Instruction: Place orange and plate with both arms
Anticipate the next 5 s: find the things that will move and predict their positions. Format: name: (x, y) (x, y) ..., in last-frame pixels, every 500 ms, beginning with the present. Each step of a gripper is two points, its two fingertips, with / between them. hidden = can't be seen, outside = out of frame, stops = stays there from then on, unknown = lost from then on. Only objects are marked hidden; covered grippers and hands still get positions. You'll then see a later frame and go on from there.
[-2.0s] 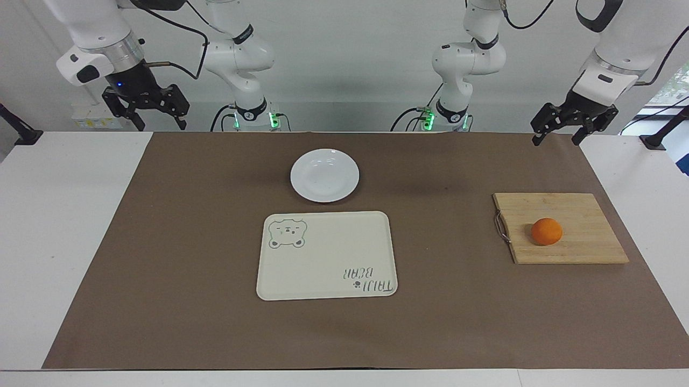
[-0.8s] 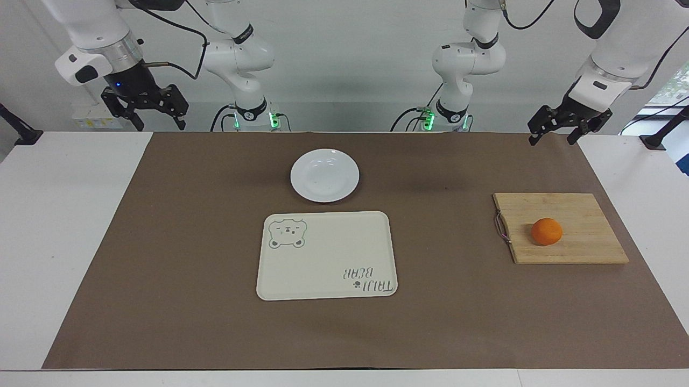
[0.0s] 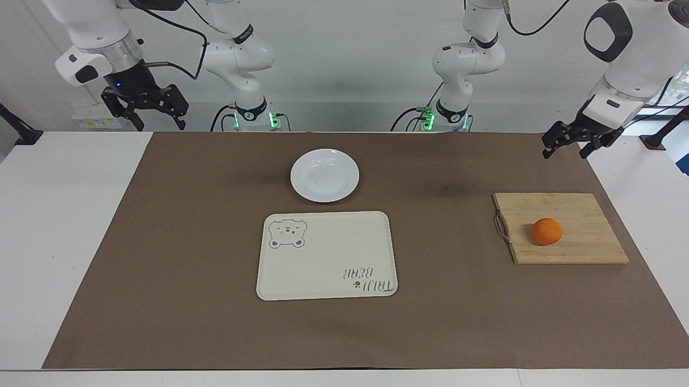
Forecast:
orange: (547, 231) (547, 231) (547, 231) (547, 231) (547, 231) (548, 231) (566, 218) (574, 194) (572, 175) (544, 169) (485, 163)
robot's left gripper: (548, 156)/(582, 155) (556, 171)/(590, 170) (551, 195)/(584, 194) (547, 216)/(579, 216) (534, 232)/(563, 231) (532, 234)/(554, 234) (548, 220)/(571, 219) (554, 197)/(578, 195) (554, 174)/(580, 173) (524, 173)/(551, 171) (464, 167)/(489, 163)

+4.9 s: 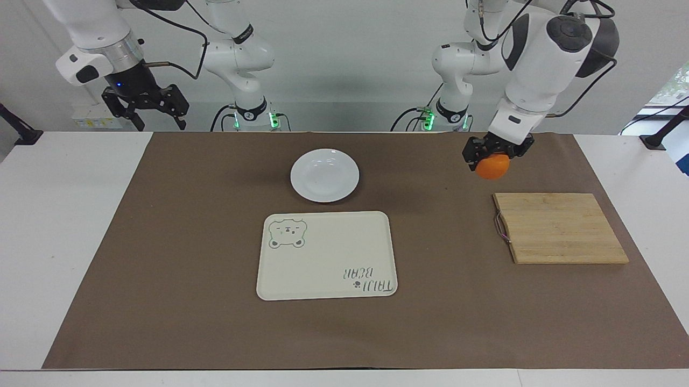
orange: (492, 166) (434, 147) (388, 147) (350, 161) (336, 164) (328, 167) stops
robot's left gripper: (472, 168)/(497, 165) (416, 151)/(441, 148) (372, 151)/(395, 150) (335, 165)/(357, 164) (320, 168)/(341, 168) (314, 170)/(334, 171) (313, 173)/(339, 173) (336, 183)/(364, 181) (395, 196)/(425, 193) (461, 197)/(492, 195) (492, 191)/(525, 190)
robot's right gripper: (143, 128)/(182, 127) (143, 128)/(182, 127) (143, 128)/(182, 127) (143, 128)/(182, 127) (143, 128)/(182, 127) (144, 127)/(182, 127) (143, 130)/(182, 128) (160, 136)/(197, 132) (197, 151)/(226, 143) (232, 160)/(254, 147) (246, 166)/(264, 152)

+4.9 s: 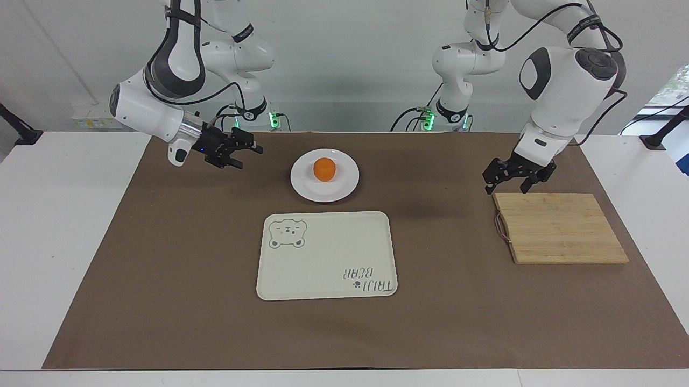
orange: (324, 169) (324, 169) (324, 169) (324, 169) (324, 169) (325, 169) (328, 169) (330, 173) (332, 185) (334, 216) (336, 242)
white plate: (325, 175) (325, 175) (325, 175) (325, 175) (325, 175) (326, 175) (327, 176) (328, 180) (330, 192) (333, 224) (335, 250)
robot's left gripper: (490, 192)/(522, 190) (492, 188)/(525, 187) (496, 184)/(529, 183) (528, 172)/(563, 172) (530, 149)/(567, 150) stops
robot's right gripper: (243, 166)/(261, 152) (258, 169)/(273, 156) (274, 175)/(286, 162) (291, 176)/(303, 164) (293, 173)/(305, 162) (300, 170)/(305, 166) (302, 170)/(303, 169) (304, 172)/(304, 171) (304, 180)/(304, 179) (306, 210)/(307, 210) (304, 240)/(305, 240)

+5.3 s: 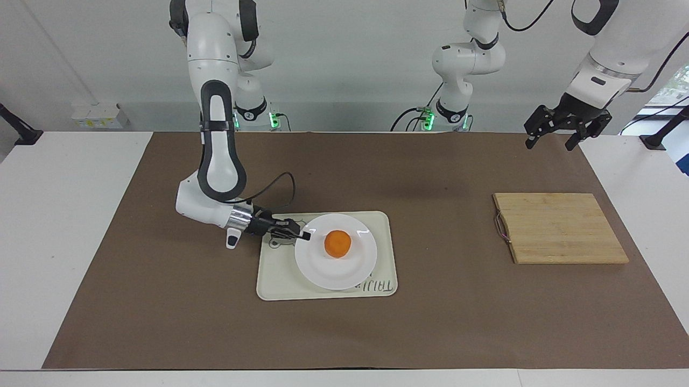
robot's right gripper: (308, 238)/(308, 238) (305, 236)/(308, 235) (279, 235)/(296, 228) (235, 227)/(258, 221) (204, 197)/(233, 196) (182, 160)/(216, 160) (161, 147)/(194, 148) (137, 136)/(176, 135) (136, 133)/(177, 132) stops

